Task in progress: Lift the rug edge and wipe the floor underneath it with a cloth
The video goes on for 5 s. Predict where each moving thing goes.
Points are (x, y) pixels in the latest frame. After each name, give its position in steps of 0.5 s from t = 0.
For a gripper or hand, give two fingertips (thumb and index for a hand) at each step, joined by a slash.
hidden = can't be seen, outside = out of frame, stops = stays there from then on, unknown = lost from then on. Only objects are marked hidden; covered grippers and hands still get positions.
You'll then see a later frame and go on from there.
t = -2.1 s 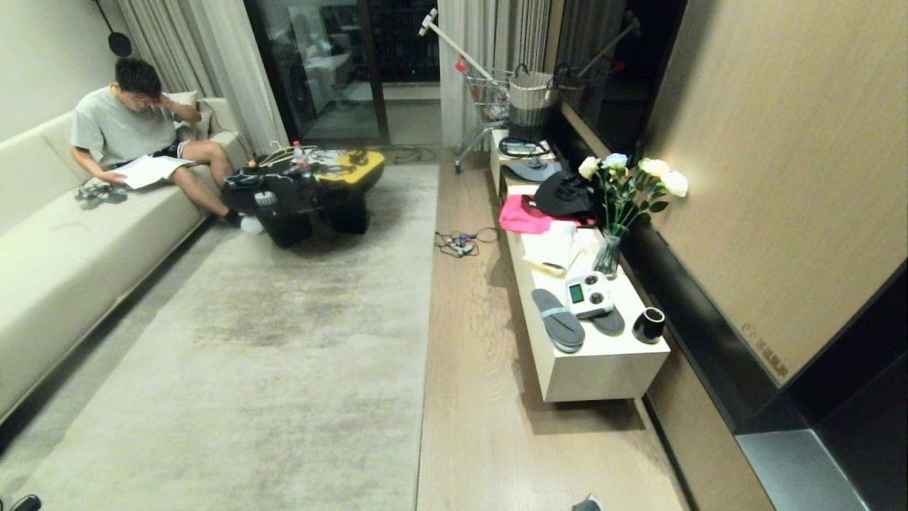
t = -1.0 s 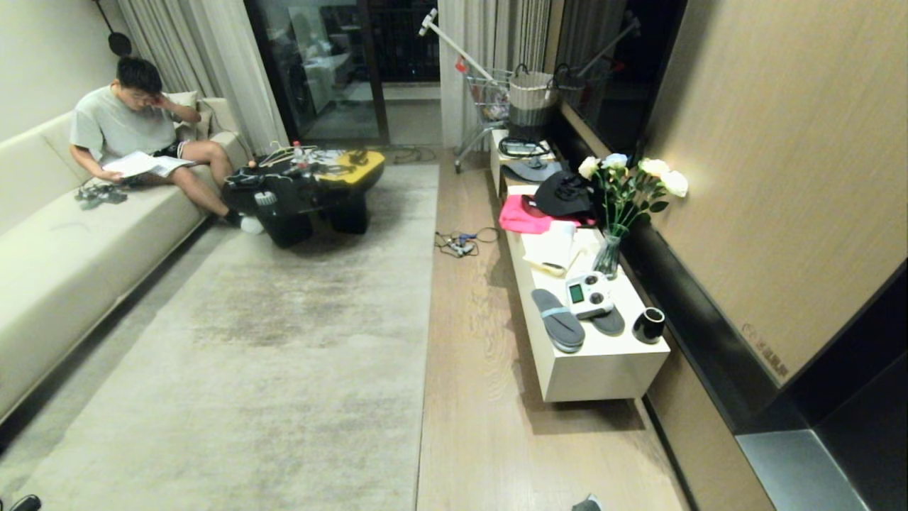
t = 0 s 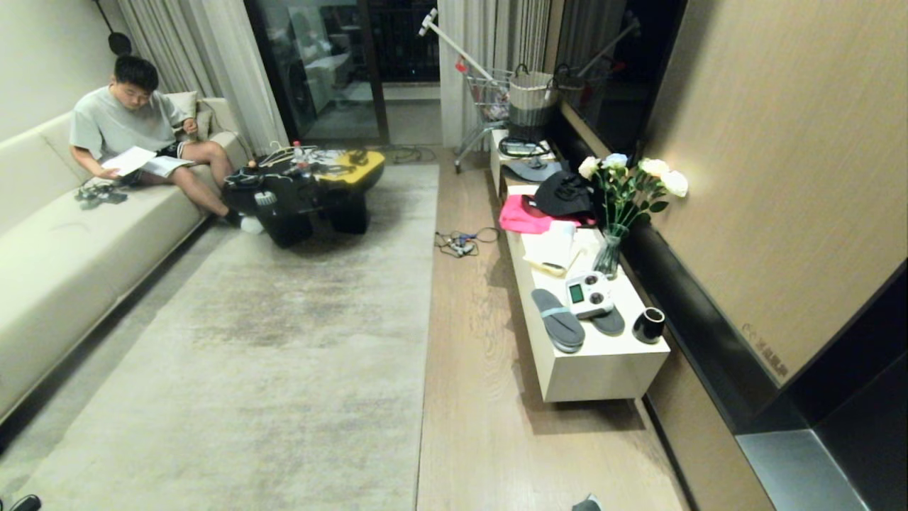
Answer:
dark grey cloth: (587, 507) (588, 506) (590, 506) (591, 504) (594, 501) (599, 497) (606, 493) (615, 487) (620, 481) stops
white paper sheets: (140, 163) (139, 161) (137, 159) (137, 156) (138, 150) (136, 142) (130, 131) (123, 117) (116, 108) stops
hand on the left: (118, 170)/(119, 177) (116, 169)/(118, 176) (114, 167)/(116, 174) (114, 163)/(116, 171) (113, 156)/(116, 163) (108, 145)/(113, 152) (99, 132)/(105, 141) (90, 118)/(96, 127) (82, 106)/(88, 115) stops
hand on the right: (186, 128)/(191, 133) (198, 134)/(204, 142) (211, 141)/(217, 150) (210, 140)/(219, 148) (202, 133)/(211, 141) (201, 126)/(210, 136) (200, 115)/(210, 125) (192, 103)/(201, 111) (184, 92)/(193, 99) (145, 55)/(142, 49) (135, 46)/(130, 39)

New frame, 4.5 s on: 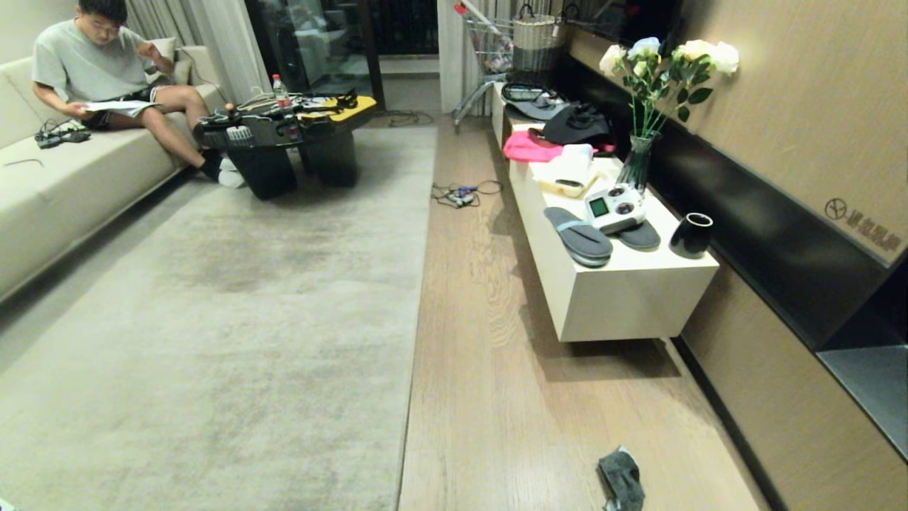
dark grey cloth: (620, 481) (621, 480) (621, 480) (621, 480) (621, 475) (622, 468) (623, 447) (626, 426) (630, 406) (635, 387) (641, 370)
white paper sheets: (118, 108) (117, 106) (116, 104) (116, 104) (110, 92) (102, 77) (77, 40) hidden hidden hidden hidden
hand on the left: (87, 105)/(92, 114) (85, 103)/(91, 111) (84, 101)/(91, 109) (84, 101)/(91, 109) (78, 89)/(86, 98) (70, 74)/(79, 84) (43, 38)/(52, 48) outside outside outside outside
hand on the right: (142, 53)/(139, 45) (134, 46)/(129, 39) (128, 40)/(120, 33) (126, 40)/(119, 33) (115, 26)/(108, 18) (104, 11)/(96, 4) outside outside outside outside outside

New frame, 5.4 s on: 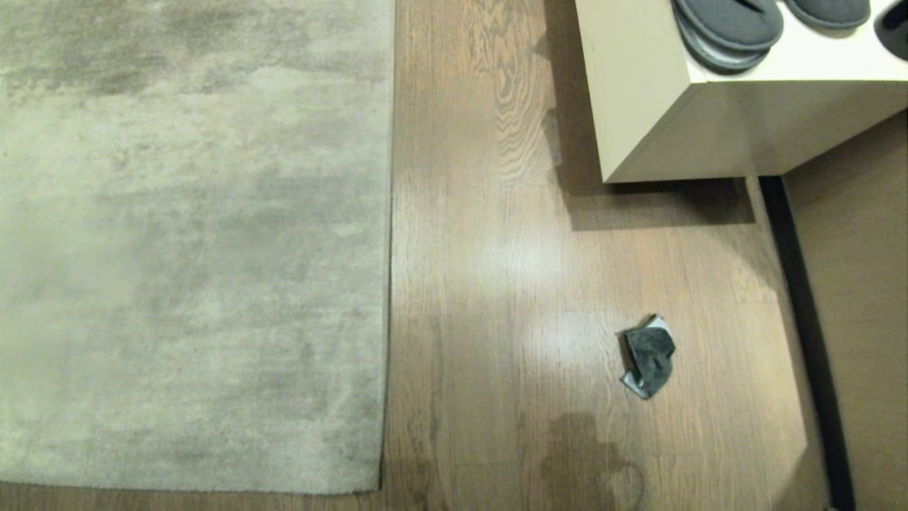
dark grey cloth: (648, 356) (661, 341) (674, 325) (689, 311) (708, 298) (723, 289) stops

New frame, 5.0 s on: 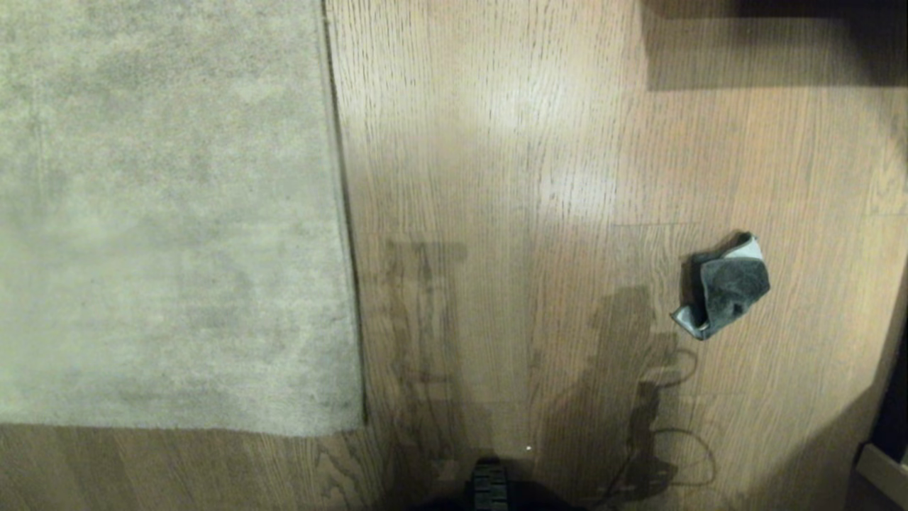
robot's right gripper: outside outside outside outside outside (881, 439)/(883, 438) (863, 458)/(864, 457) (828, 469)/(875, 458) (789, 442)/(855, 429) (753, 420)/(821, 407) (739, 416)/(808, 404)

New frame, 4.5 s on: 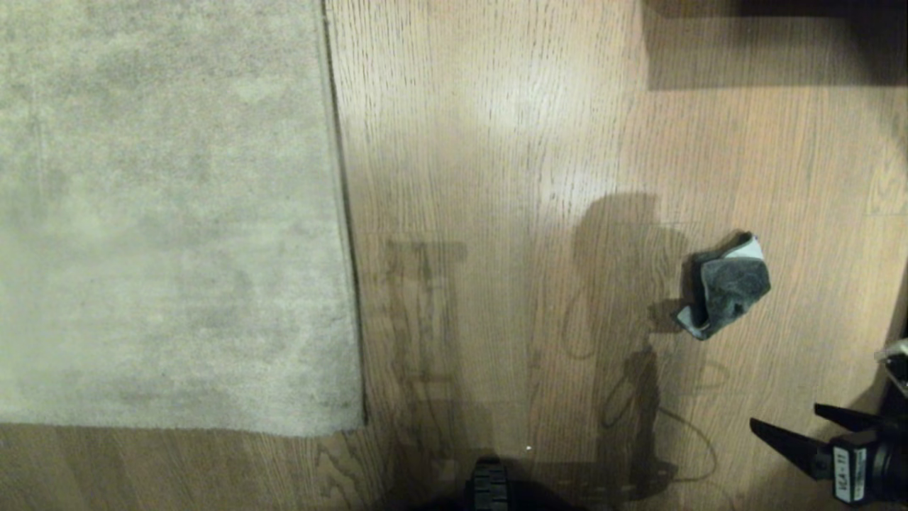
robot's right gripper: (754, 420)/(823, 407) (740, 418)/(810, 406) (711, 377)/(777, 364) (701, 357)/(766, 344) (700, 357)/(765, 344) (699, 345)/(764, 334) (686, 326)/(749, 316) (672, 336)/(732, 326) (663, 337)/(721, 327) (666, 339)/(714, 331) (688, 329)/(691, 329)

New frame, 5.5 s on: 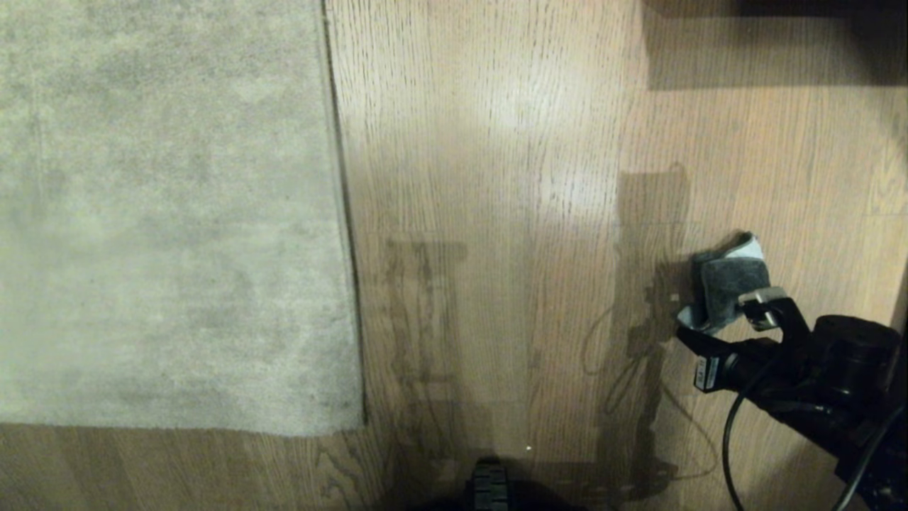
robot's right gripper: (683, 330)/(685, 330) (702, 308)/(703, 308) (726, 297)/(727, 297) (748, 296)/(750, 296) (739, 302)/(748, 301) (716, 318)/(760, 316) (694, 337)/(747, 331) (670, 345)/(725, 337) (669, 338)/(728, 334) (665, 313)/(727, 314) (680, 298)/(746, 295)

